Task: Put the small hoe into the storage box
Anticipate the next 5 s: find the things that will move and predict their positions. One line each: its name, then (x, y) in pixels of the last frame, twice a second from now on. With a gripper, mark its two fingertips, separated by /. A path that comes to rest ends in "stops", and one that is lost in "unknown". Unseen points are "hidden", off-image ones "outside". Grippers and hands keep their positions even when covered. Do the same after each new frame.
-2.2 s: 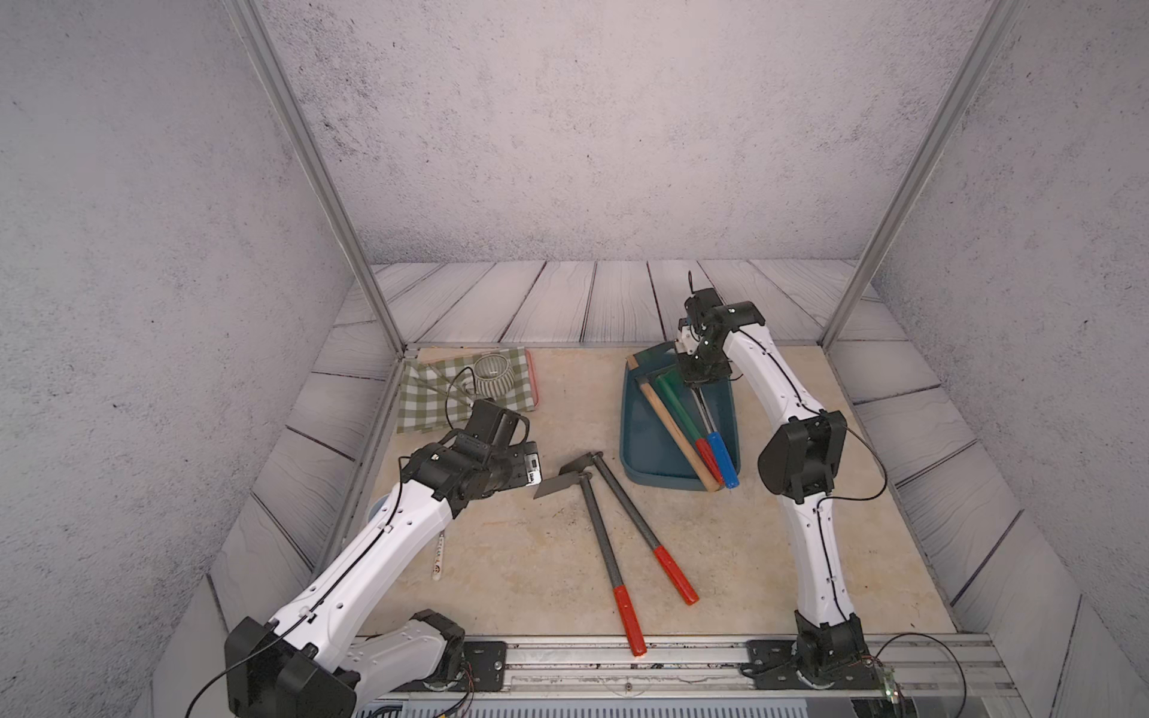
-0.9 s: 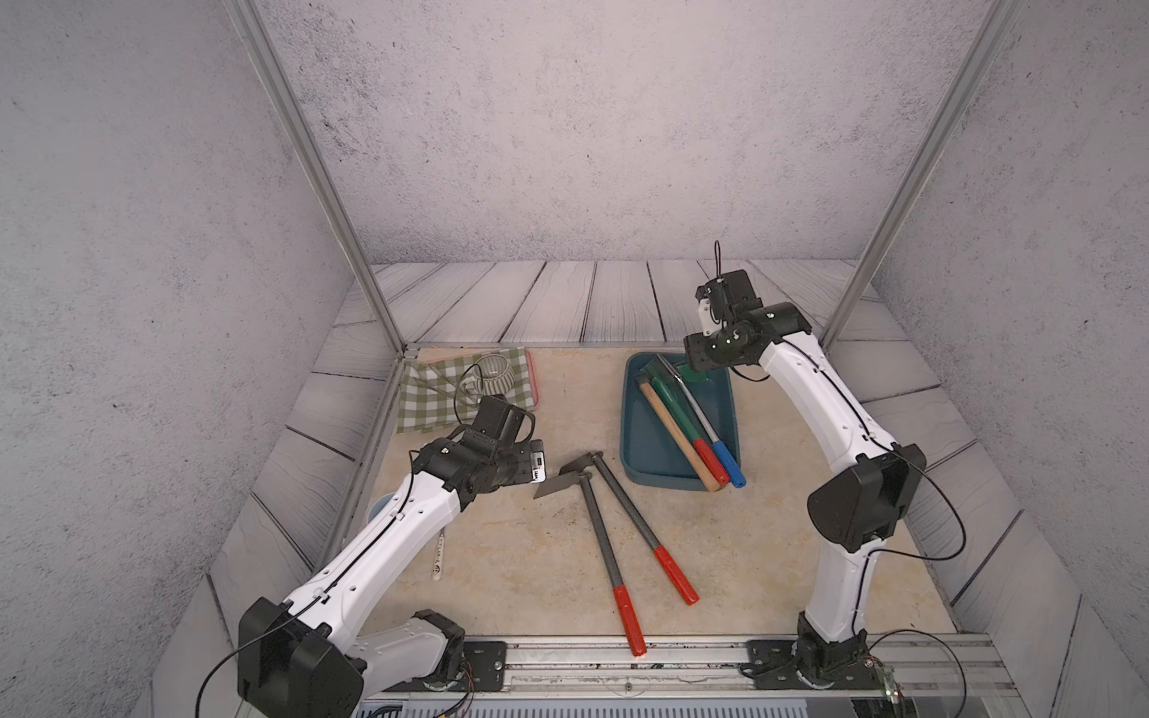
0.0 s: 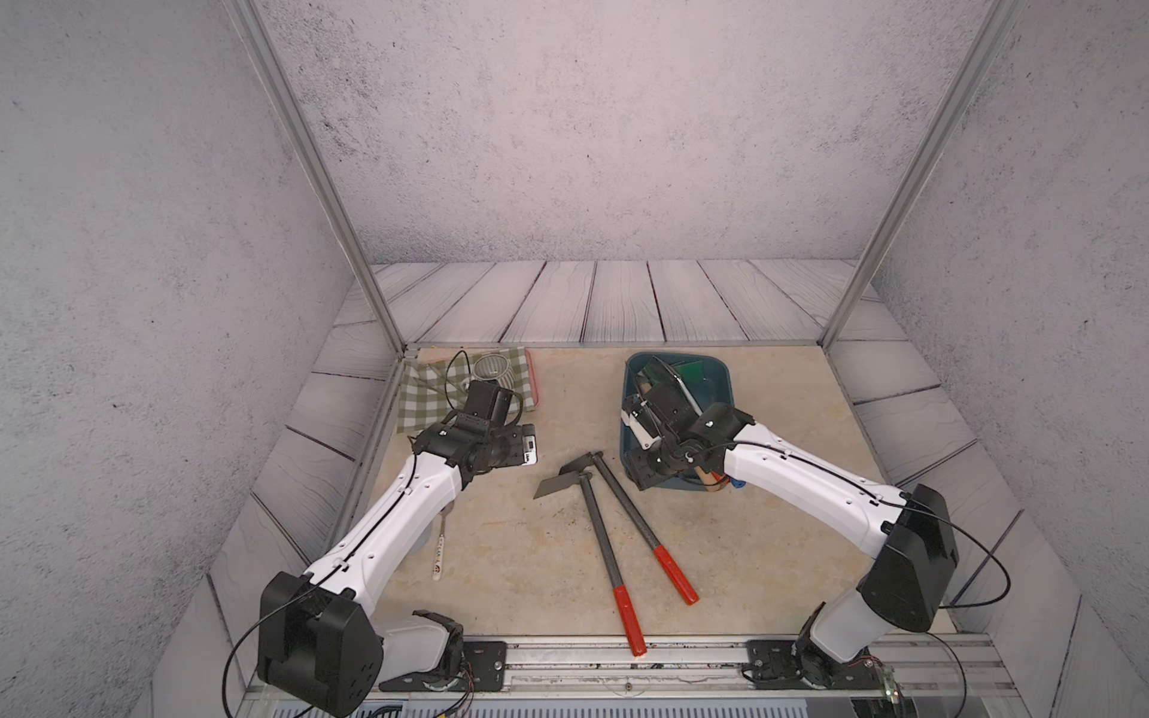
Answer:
grey hoe with red grip: (601, 555) (601, 555) (601, 555) (607, 553) (612, 540) (617, 508) (637, 471) (673, 427) (691, 406) (693, 411) (695, 415)
robot's right gripper: (629, 474)/(654, 463) (603, 513)/(625, 501) (587, 522)/(608, 511) (593, 531)/(604, 526) (599, 522)/(608, 516) (594, 490)/(604, 483) (619, 448)/(629, 442) (661, 402)/(671, 398) (673, 385)/(683, 383) (682, 385)/(692, 383) (683, 391)/(692, 389)

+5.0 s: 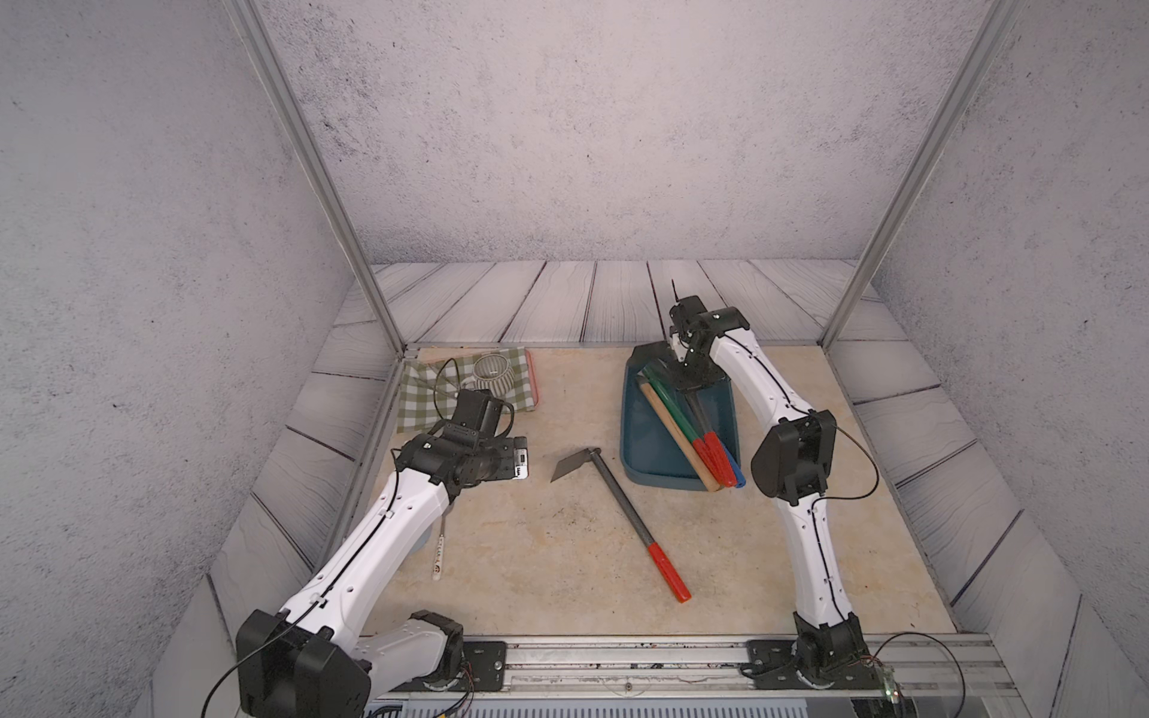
robot's right gripper: (683, 391)/(692, 389) (684, 398)/(693, 396) (685, 400)/(694, 397) (684, 400)/(693, 398) (675, 387)/(698, 383) (674, 367)/(697, 362) (657, 376)/(679, 369) (650, 403)/(671, 394) (646, 438)/(667, 427) (637, 472)/(658, 459) (625, 495)/(645, 482)

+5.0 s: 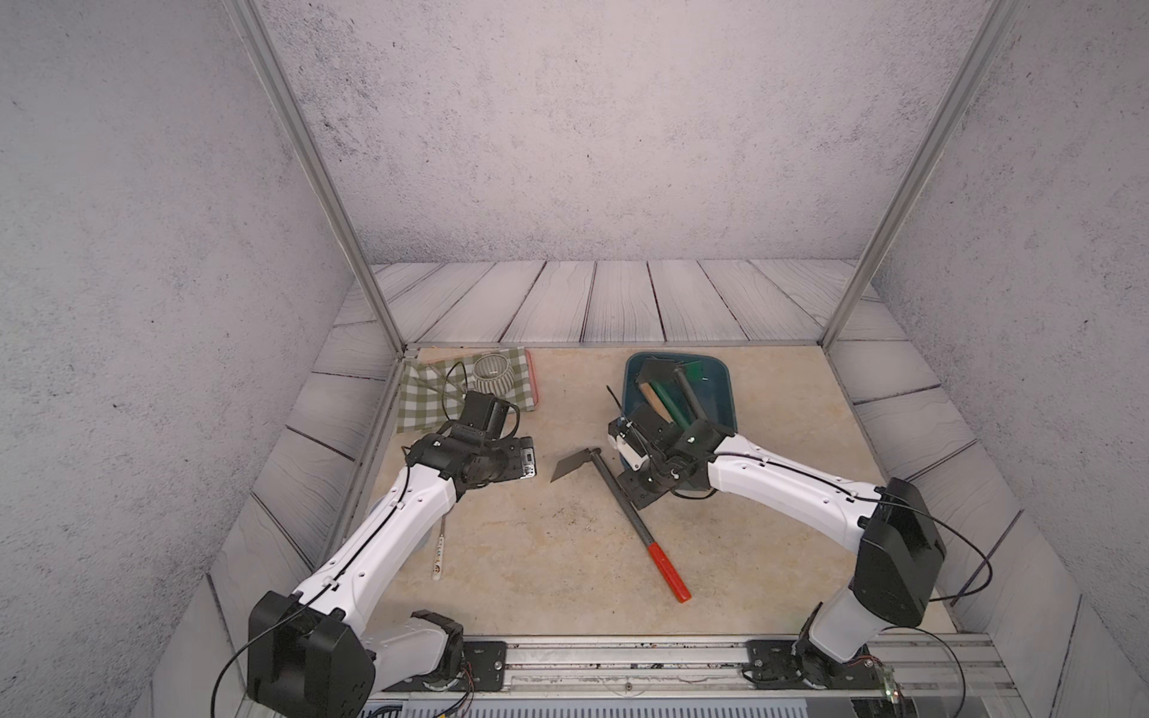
grey hoe with red grip: (630, 521) (630, 521) (630, 521) (629, 521) (625, 524) (625, 524) (621, 508) (622, 470) (656, 426) (683, 407) (692, 407)
robot's right gripper: (625, 494)/(646, 481) (616, 506)/(635, 494) (611, 509)/(630, 498) (609, 506)/(624, 498) (610, 506)/(619, 501) (609, 506)/(618, 501) (606, 493)/(616, 488) (602, 454)/(612, 449) (643, 403)/(654, 399) (669, 387)/(680, 383) (681, 387)/(692, 384)

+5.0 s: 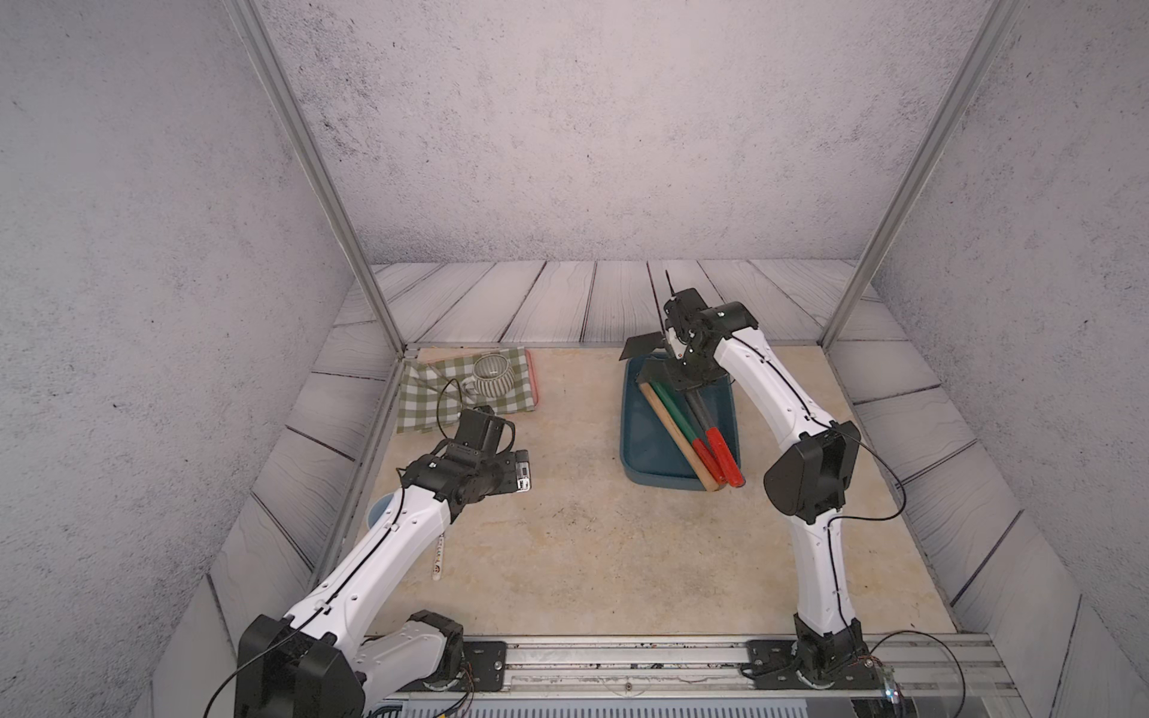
robot's left gripper: (484, 475)/(527, 469) (485, 476)/(527, 470) (485, 475)/(528, 470) (486, 475)/(528, 469) (517, 473)/(555, 472) (538, 472)/(571, 472) (547, 472)/(577, 473) stops
robot's right gripper: (682, 388)/(692, 385) (685, 402)/(695, 399) (683, 411)/(693, 408) (688, 408)/(698, 404) (694, 407)/(703, 404) (691, 412)/(700, 408) (688, 411)/(697, 407) (677, 411)/(693, 406) (667, 397)/(695, 390) (664, 383)/(705, 374) (678, 380)/(723, 372)

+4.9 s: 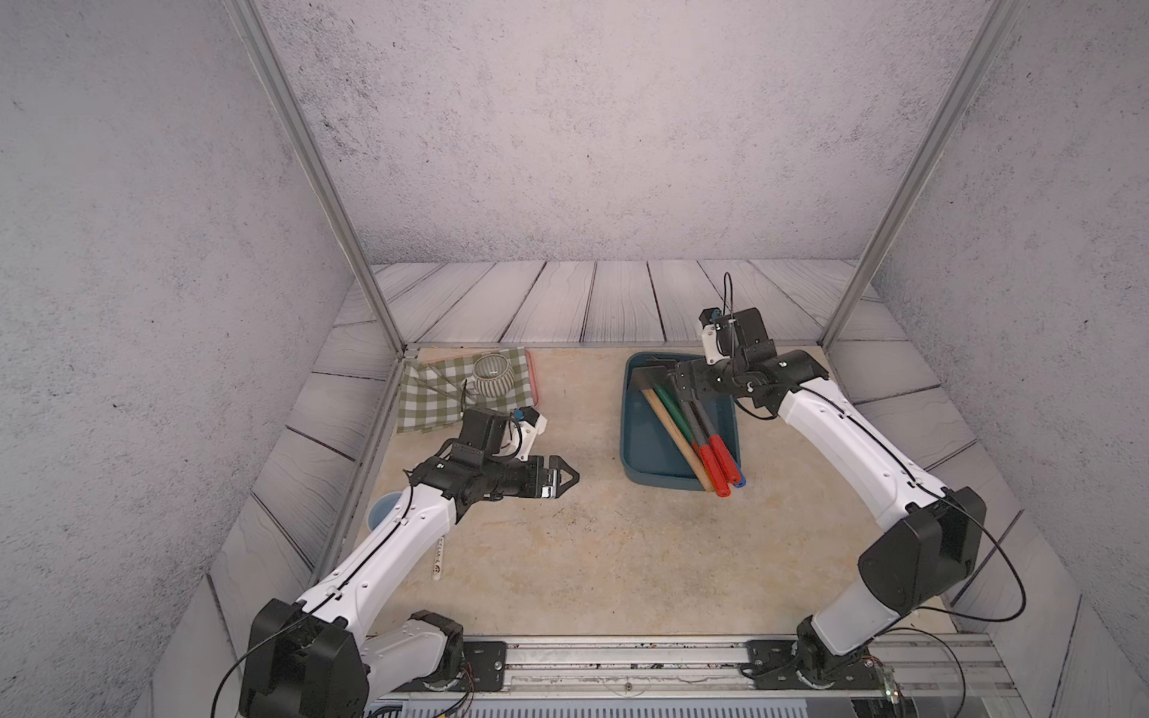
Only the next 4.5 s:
robot's left gripper: (547, 477)/(579, 477) (538, 477)/(572, 481) (493, 445)/(541, 454) (448, 445)/(495, 448) (428, 446)/(475, 441) (434, 439)/(479, 436) stops
robot's right gripper: (676, 381)/(721, 373) (702, 398)/(751, 388) (735, 438)/(786, 430) (753, 451)/(804, 449) (769, 448)/(820, 454) (752, 433)/(800, 436) stops

